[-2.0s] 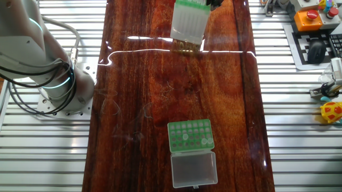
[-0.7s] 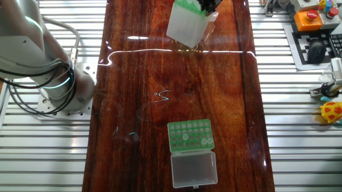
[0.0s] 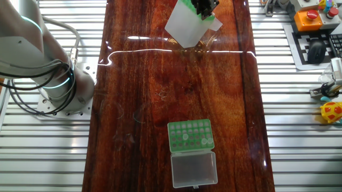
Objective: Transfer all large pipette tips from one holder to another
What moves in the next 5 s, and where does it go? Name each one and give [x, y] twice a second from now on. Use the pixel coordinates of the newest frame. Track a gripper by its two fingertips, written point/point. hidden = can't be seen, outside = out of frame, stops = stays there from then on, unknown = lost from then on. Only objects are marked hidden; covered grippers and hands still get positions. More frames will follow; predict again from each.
gripper: [199, 14]/[202, 18] [201, 14]/[205, 18] [205, 6]/[209, 10] outside outside [211, 3]/[215, 7] [207, 17]/[211, 20] [205, 18]/[209, 22] [202, 20]/[205, 24] [196, 25]/[199, 29] [195, 23]/[199, 27]

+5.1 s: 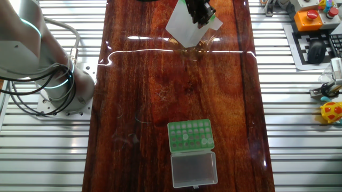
translucent tip box with green rack: [191, 21] [194, 21] [197, 20] [200, 19] [200, 19] [200, 19] [200, 19] [200, 19] [199, 19] [198, 20] [197, 21]
large clear pipette tip: hidden hidden hidden [206, 15] [206, 15] [206, 15] [206, 15] [205, 15] [204, 16] [201, 17] [199, 19]
gripper: [196, 22]/[199, 26] [207, 14]/[211, 18] [212, 9]/[215, 12] [214, 2]/[218, 5] outside outside/[216, 2] outside/[216, 3] [213, 1]/[215, 3] [213, 1]/[214, 2] [209, 3]/[210, 4] [203, 7]/[205, 8]

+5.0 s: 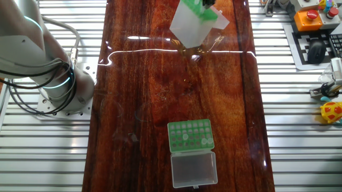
translucent tip box with green rack: [197, 21] [194, 24] [193, 25] [193, 26] stops
large clear pipette tip: [199, 19] [193, 24] [192, 26] [190, 28] [190, 30] [190, 29] [190, 27] [191, 22] [192, 17] stops
gripper: [203, 7]/[205, 8] [197, 12]/[198, 13] [193, 15]/[195, 16] [192, 17]/[194, 18] [192, 19]/[193, 20] [192, 17]/[193, 18] [191, 14]/[193, 16] [195, 7]/[196, 8] outside/[197, 2] outside outside

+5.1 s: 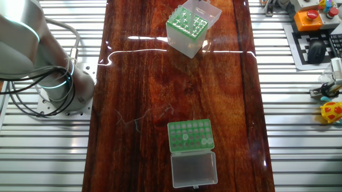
large clear pipette tip: [193, 15] [194, 24] [195, 34] [195, 41] [196, 48] [198, 70] [198, 87] [199, 100] [202, 127] [202, 134] hidden
gripper: outside outside [200, 7]/[201, 9] [199, 23]/[201, 25] [199, 27]/[201, 28] [201, 58]/[204, 60] [201, 68]/[203, 70] [203, 88]/[205, 91] [204, 109]/[206, 111] [202, 108]/[204, 110] [199, 108]/[199, 108]

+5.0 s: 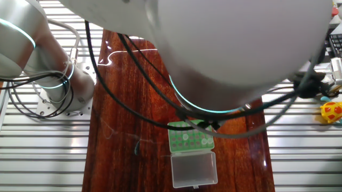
gripper: [199, 108]/[199, 108] [204, 102]/[204, 102] [208, 89]/[216, 98] [205, 87]/[216, 99] [208, 91]/[213, 96] [207, 91]/[213, 97] [209, 87]/[214, 93] [214, 91]/[219, 97] stops

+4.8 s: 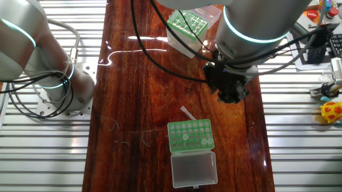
gripper: [214, 93]/[219, 99] [215, 93]/[220, 99] [214, 85]/[219, 90] [209, 64]/[213, 69] [209, 63]/[213, 68] [201, 47]/[205, 51] [197, 37]/[201, 40] [196, 29]/[199, 31] [197, 17]/[201, 20] [198, 26]/[202, 30] [196, 22]/[200, 26]

